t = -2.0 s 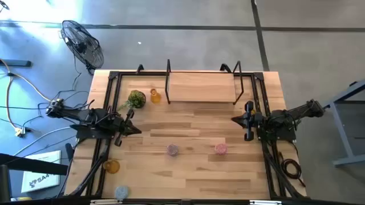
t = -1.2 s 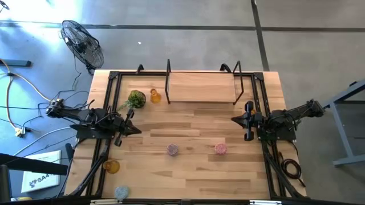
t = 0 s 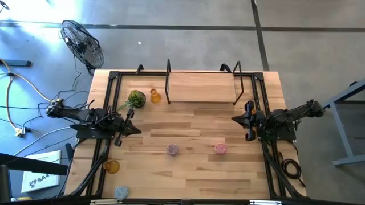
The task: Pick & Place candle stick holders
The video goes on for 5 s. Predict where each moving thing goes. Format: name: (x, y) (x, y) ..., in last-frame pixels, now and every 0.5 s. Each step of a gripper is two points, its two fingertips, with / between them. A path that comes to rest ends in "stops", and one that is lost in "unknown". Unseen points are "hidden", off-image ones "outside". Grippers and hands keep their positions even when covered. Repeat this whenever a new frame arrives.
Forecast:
robot's left gripper: (142, 133)/(142, 133) (144, 121)/(144, 122) (141, 106)/(142, 116) (141, 106)/(141, 116) (142, 107)/(143, 118) (143, 111)/(142, 122) stops
robot's right gripper: (232, 118)/(232, 118) (233, 114)/(233, 112) (238, 103)/(242, 95) (245, 89)/(252, 82) (241, 102)/(249, 97) (237, 101)/(246, 97) (250, 116)/(258, 111) (252, 118)/(260, 112) (246, 116)/(253, 111) (246, 118)/(253, 113) (248, 114)/(250, 112)

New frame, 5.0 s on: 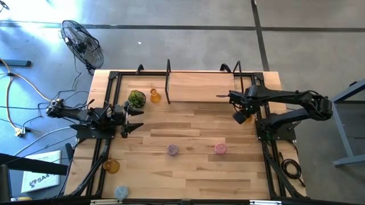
amber glass candlestick holder: (249, 117) (249, 117) hidden (211, 110) (205, 94) (211, 70) hidden hidden (202, 79) stops
robot's left gripper: (144, 113)/(144, 124) (144, 113)/(144, 124) (145, 116)/(143, 127) (145, 116)/(143, 127) (145, 117)/(143, 128) (145, 117)/(143, 128) (145, 117)/(143, 128) (145, 117)/(143, 128) (145, 118)/(143, 129) (145, 119)/(143, 131) (145, 121)/(142, 133)
robot's right gripper: (248, 114)/(250, 112) (251, 114)/(251, 114) (244, 117)/(244, 117) (224, 110)/(224, 110) (213, 90)/(213, 90) (216, 67)/(216, 67) (208, 74)/(208, 74) (205, 75)/(205, 75) (202, 75)/(202, 75) (199, 77)/(200, 75) (198, 75)/(200, 73)

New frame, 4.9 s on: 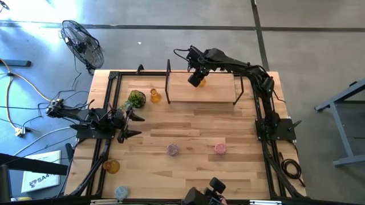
robot's left gripper: (145, 121)/(142, 133) (145, 121)/(142, 133) (145, 121)/(142, 132) (145, 124)/(141, 134) (141, 134)/(132, 145) (140, 138)/(131, 149) (130, 158)/(127, 172) (120, 177)/(127, 187) (116, 189)/(125, 199) stops
robot's right gripper: (198, 76)/(200, 74) (195, 73)/(197, 71) (199, 99)/(201, 97) (201, 126)/(201, 123) (192, 133)/(193, 130) (193, 142)/(193, 139) (194, 149)/(195, 146) (194, 149)/(194, 146) (192, 153)/(192, 149) (192, 158)/(192, 154) (193, 159)/(193, 155)

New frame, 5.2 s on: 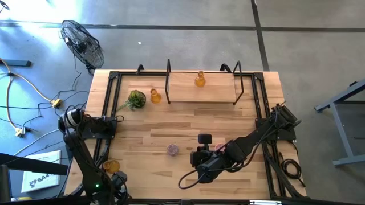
robot's left gripper: (115, 192)/(125, 199) (115, 192)/(125, 199) (117, 189)/(127, 197) (119, 189)/(128, 197) (121, 188)/(130, 197) (118, 188)/(126, 197) (120, 187)/(128, 196) (120, 187)/(128, 196) (121, 185)/(129, 194) stops

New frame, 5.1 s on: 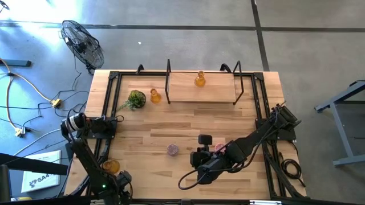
blue glass candle holder: hidden hidden hidden hidden (172, 120) (179, 94) (182, 89) (181, 91) (180, 92) stops
robot's left gripper: (123, 184)/(130, 192) (131, 180)/(136, 190) (144, 171)/(147, 182) (162, 151)/(163, 162) (176, 116)/(176, 127) (181, 86)/(182, 95) (185, 85)/(186, 95) (183, 87)/(184, 96) (182, 90)/(183, 98) (179, 91)/(180, 100) (178, 92)/(179, 101)
robot's right gripper: (192, 160)/(192, 156) (192, 160)/(192, 156) (192, 161)/(192, 157) (197, 166)/(197, 163) (203, 168)/(203, 167) (203, 164)/(203, 163) (202, 158)/(202, 157) stops

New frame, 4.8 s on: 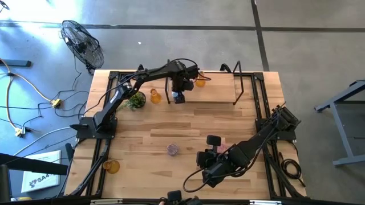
robot's left gripper: (177, 92)/(179, 101) (178, 92)/(179, 101) (177, 90)/(179, 100) (178, 90)/(180, 100) (177, 89)/(179, 99) (178, 89)/(179, 99) (178, 88)/(179, 99) (180, 87)/(181, 97) (182, 89)/(183, 99) (184, 81)/(185, 93) (166, 74)/(167, 88)

